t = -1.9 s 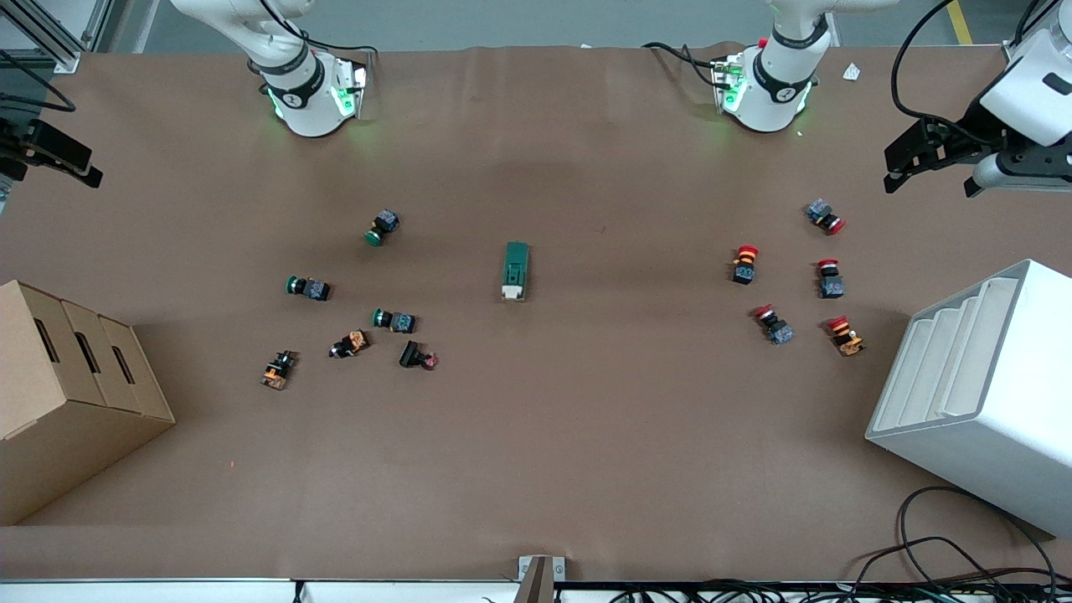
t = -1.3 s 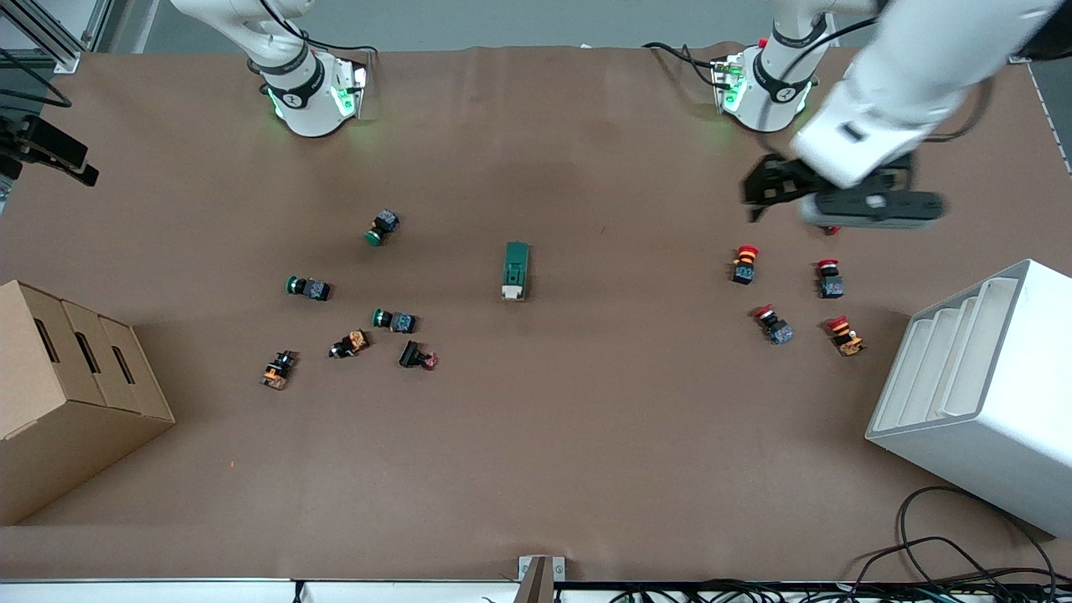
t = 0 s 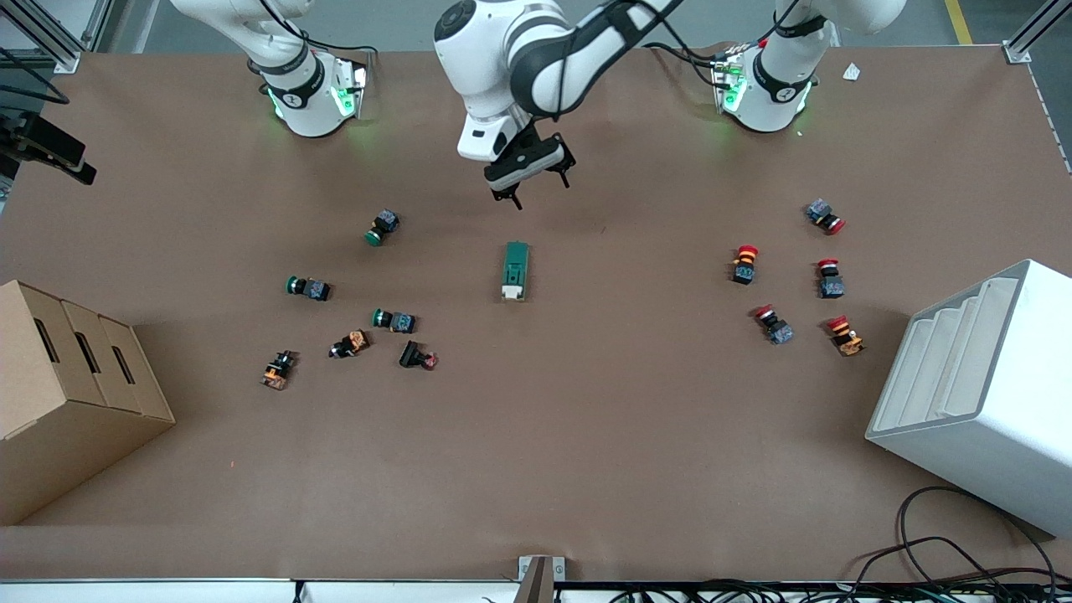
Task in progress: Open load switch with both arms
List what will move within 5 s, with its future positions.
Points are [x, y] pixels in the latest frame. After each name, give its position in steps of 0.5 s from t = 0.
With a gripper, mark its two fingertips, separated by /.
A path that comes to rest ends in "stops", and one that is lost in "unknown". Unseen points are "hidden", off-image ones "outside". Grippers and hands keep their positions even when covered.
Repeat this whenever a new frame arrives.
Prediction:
robot's left gripper: [521, 206]/[565, 185] [510, 203]/[549, 182] [505, 206]/[542, 189] [499, 215]/[538, 206] [501, 230]/[541, 227] [502, 244]/[542, 244] stops
robot's right gripper: [19, 173]/[91, 178] [21, 177]/[93, 182] [53, 219]/[121, 224] [103, 227]/[165, 241] [140, 240]/[198, 259] [218, 251]/[265, 282] [316, 272]/[352, 312] [375, 278]/[402, 323] [442, 287]/[459, 332] [476, 284]/[488, 328] [501, 265]/[509, 307]

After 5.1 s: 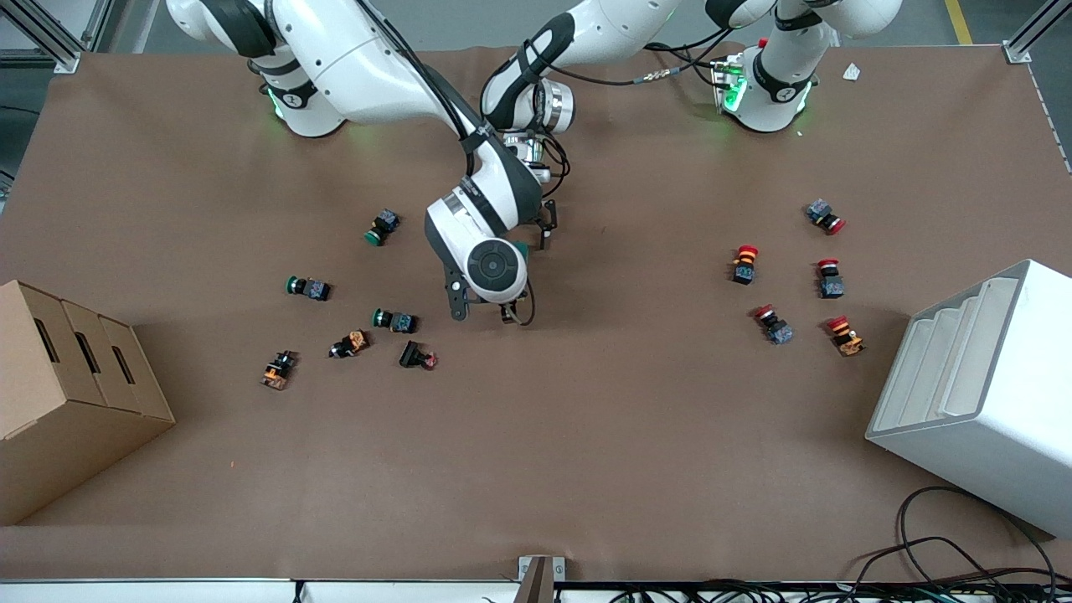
robot's right gripper: [503, 263]/[510, 305] [501, 251]/[508, 293] [500, 242]/[507, 285] [507, 232]/[514, 275] [507, 228]/[515, 271] [507, 227]/[515, 270] [512, 211]/[522, 255] stops

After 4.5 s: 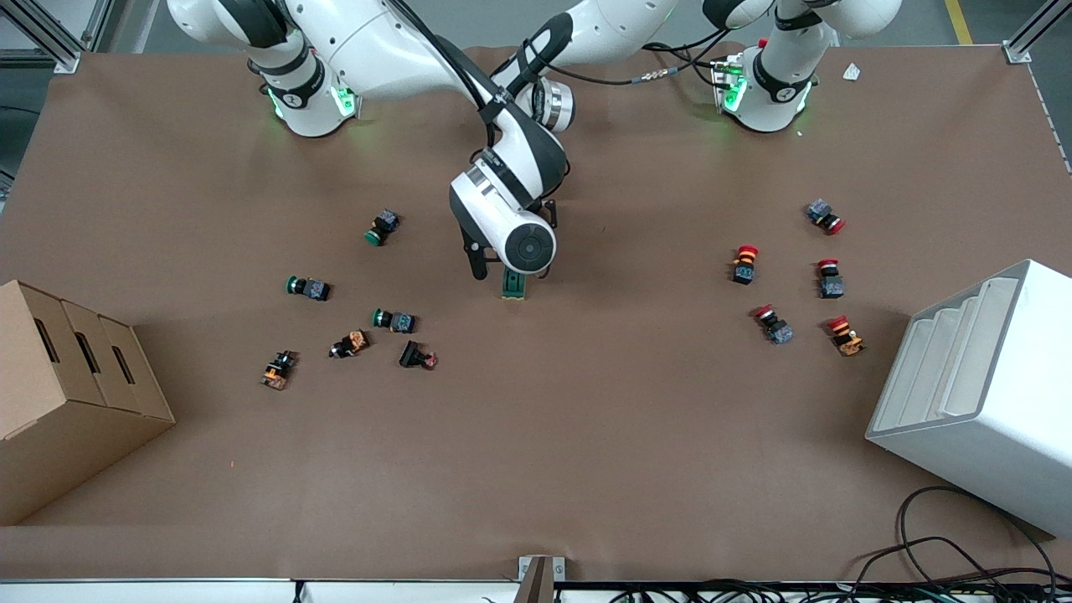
robot's left gripper: [501, 248]/[541, 250] [501, 248]/[541, 250] [501, 249]/[541, 250] [501, 248]/[541, 248] [500, 241]/[541, 235] [488, 230]/[530, 218] [503, 238]/[547, 217] [537, 260]/[584, 234] [624, 297]/[679, 269] [710, 317]/[773, 297] [807, 290]/[875, 286]
robot's right gripper: [507, 202]/[518, 244] [506, 207]/[517, 248] [425, 237]/[451, 279] [286, 273]/[333, 303] [165, 300]/[221, 310] [93, 294]/[156, 298] [75, 287]/[142, 291] [61, 257]/[126, 259] [40, 230]/[108, 233] [45, 201]/[115, 202] [37, 183]/[109, 184]

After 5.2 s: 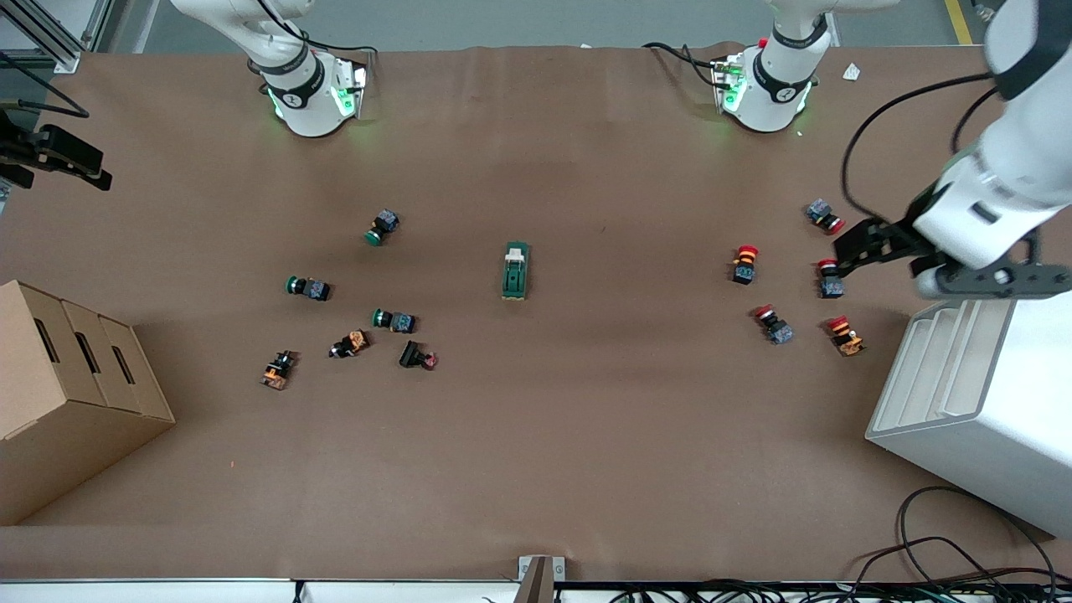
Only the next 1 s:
robot's left gripper: [840, 273]/[910, 273] [904, 222]/[979, 223] [913, 178]/[988, 182]

